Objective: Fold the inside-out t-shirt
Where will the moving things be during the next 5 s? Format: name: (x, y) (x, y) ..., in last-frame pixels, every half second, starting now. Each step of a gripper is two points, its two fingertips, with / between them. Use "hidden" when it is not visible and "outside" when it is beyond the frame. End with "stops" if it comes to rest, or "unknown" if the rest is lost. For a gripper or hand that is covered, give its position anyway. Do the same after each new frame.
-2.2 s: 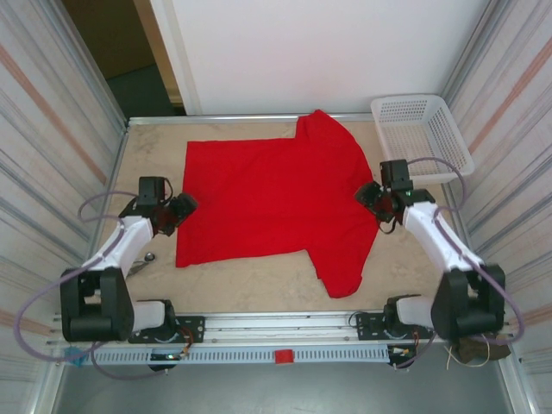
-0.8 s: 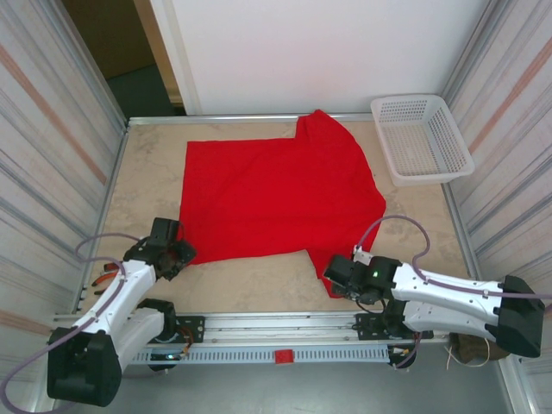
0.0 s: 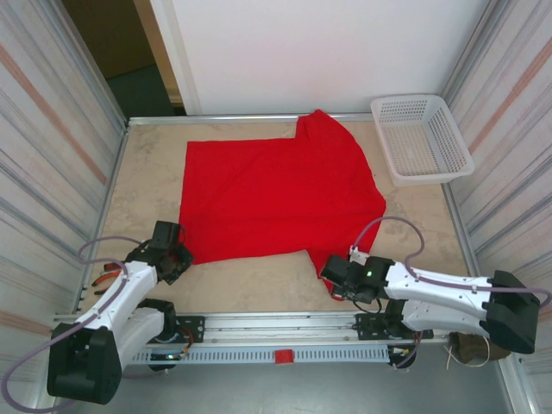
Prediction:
red t-shirt: (285, 201) (284, 200) (284, 193) (283, 188) (282, 181) (282, 179) (282, 179) (282, 179) (282, 182) (281, 194) (279, 206)
robot's left gripper: (184, 263)/(184, 263) (180, 252)/(180, 252) (175, 234)/(175, 234) (176, 219)/(176, 219) (183, 197)/(183, 197) (185, 191)/(185, 191) (168, 199)/(184, 187) (174, 226)/(189, 215) (183, 220)/(183, 219) (178, 235)/(178, 235) (170, 251)/(170, 251)
robot's right gripper: (345, 288)/(345, 288) (349, 273)/(349, 273) (364, 244)/(364, 244) (360, 226)/(360, 226) (354, 198)/(354, 198) (350, 180)/(350, 180) (349, 172)/(362, 180) (357, 205)/(373, 215) (358, 221)/(359, 221) (374, 235)/(374, 235) (384, 251)/(384, 251)

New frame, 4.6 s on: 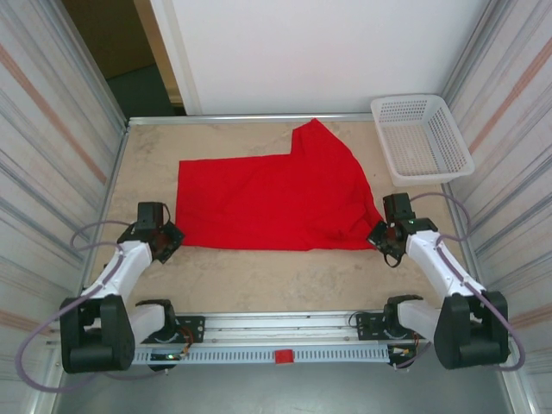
red t-shirt: (280, 197) (279, 208) stops
robot's left gripper: (177, 242)/(177, 242) (171, 255)/(171, 255) (156, 250)/(170, 233) (162, 237)/(177, 222) (163, 234)/(178, 219) (164, 234)/(180, 219) (165, 233)/(180, 219) stops
robot's right gripper: (378, 243)/(378, 243) (383, 254)/(384, 254) (362, 240)/(373, 247) (325, 252)/(339, 253) (331, 247)/(331, 247) (315, 213)/(315, 213) (332, 206)/(345, 206) (352, 217)/(363, 220) (353, 221)/(353, 221) (348, 203)/(348, 203) (347, 198)/(357, 202)

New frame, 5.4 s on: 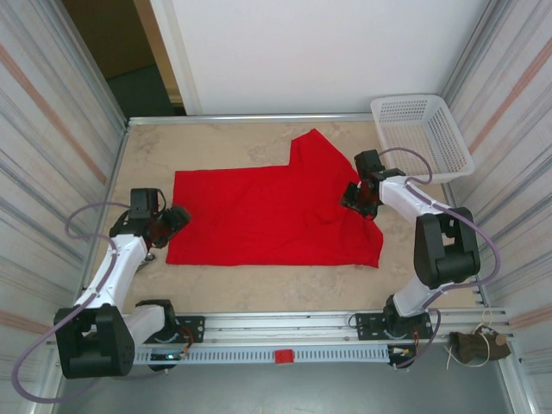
red t-shirt: (278, 210) (278, 210) (278, 210) (278, 210) (277, 212) (277, 216) (276, 222) stops
robot's left gripper: (170, 232)/(185, 218) (170, 232)/(185, 218) (170, 233)/(185, 219) (171, 255)/(186, 240) (179, 259)/(187, 250) (180, 261)/(180, 261) (165, 264)/(176, 247) (166, 190)/(183, 179) stops
robot's right gripper: (345, 204)/(354, 209) (350, 204)/(350, 204) (348, 193)/(358, 200) (362, 249)/(377, 259) (366, 262)/(377, 269) (380, 268)/(380, 268) (381, 234)/(393, 248) (328, 148)/(344, 153) (309, 141)/(327, 142) (307, 141)/(323, 142) (306, 142)/(317, 143)

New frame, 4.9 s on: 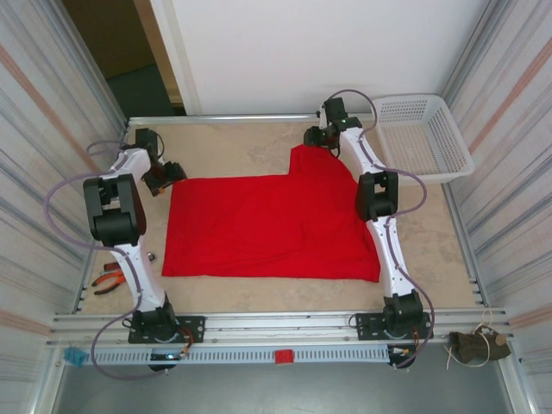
red t-shirt: (276, 222) (276, 222) (276, 221) (276, 223) (275, 225) (274, 228) (274, 233) (273, 237) stops
robot's left gripper: (165, 190)/(182, 180) (170, 189)/(183, 181) (178, 182)/(178, 182) (180, 176)/(180, 176) (175, 176)/(175, 176) (168, 187)/(168, 187) (165, 200)/(165, 200) (169, 212)/(169, 212) stops
robot's right gripper: (307, 142)/(319, 143) (308, 143)/(310, 143) (311, 144)/(311, 144) (315, 130)/(315, 130) (324, 137)/(324, 137) (330, 164)/(330, 164) (339, 197)/(339, 197) (334, 224)/(345, 226) (320, 214)/(335, 215) (317, 222)/(325, 222) (320, 214)/(320, 214)

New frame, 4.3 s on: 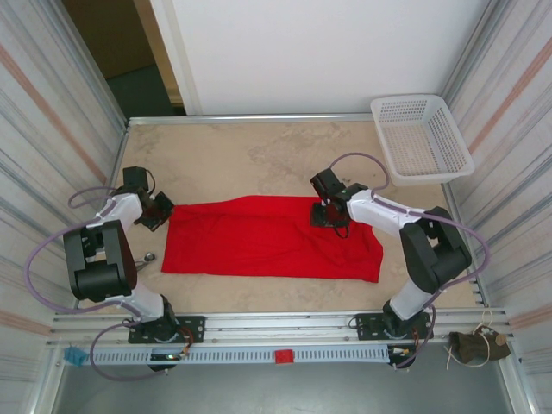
robot's left gripper: (170, 215)/(170, 214) (170, 215)/(170, 214) (168, 207)/(168, 207) (153, 215)/(165, 203) (177, 201)/(190, 191) (180, 208)/(193, 198) stops
robot's right gripper: (316, 220)/(329, 220) (319, 222)/(319, 222) (324, 212)/(324, 212) (320, 241)/(334, 241) (322, 227)/(332, 228) (309, 253)/(309, 253) (313, 240)/(327, 240) (316, 246)/(316, 246) (284, 266)/(296, 264) (329, 241)/(342, 244) (337, 258)/(339, 258)

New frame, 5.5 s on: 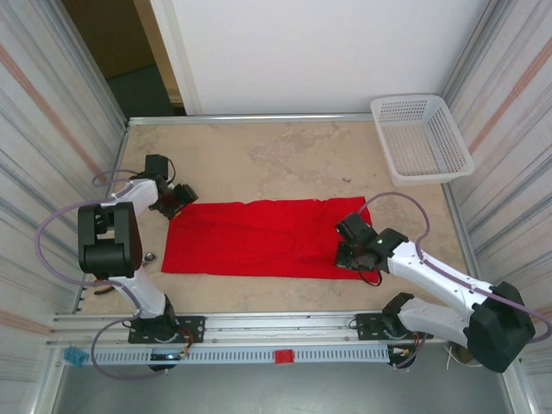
robot's left gripper: (181, 211)/(194, 201) (180, 208)/(193, 198) (176, 198)/(189, 188) (189, 221)/(202, 212) (189, 215)/(201, 205) (191, 225)/(203, 214) (187, 211)/(199, 200) (185, 201)/(197, 191) (185, 195)/(197, 185) (192, 220)/(204, 209) (198, 201)/(211, 191)
robot's right gripper: (344, 260)/(344, 260) (345, 258)/(353, 260) (311, 226)/(321, 228) (300, 223)/(308, 225) (305, 219)/(314, 221) (325, 230)/(333, 232) (322, 245)/(331, 248) (335, 242)/(344, 247) (325, 238)/(330, 240) (337, 253)/(341, 255) (366, 217)/(381, 231)

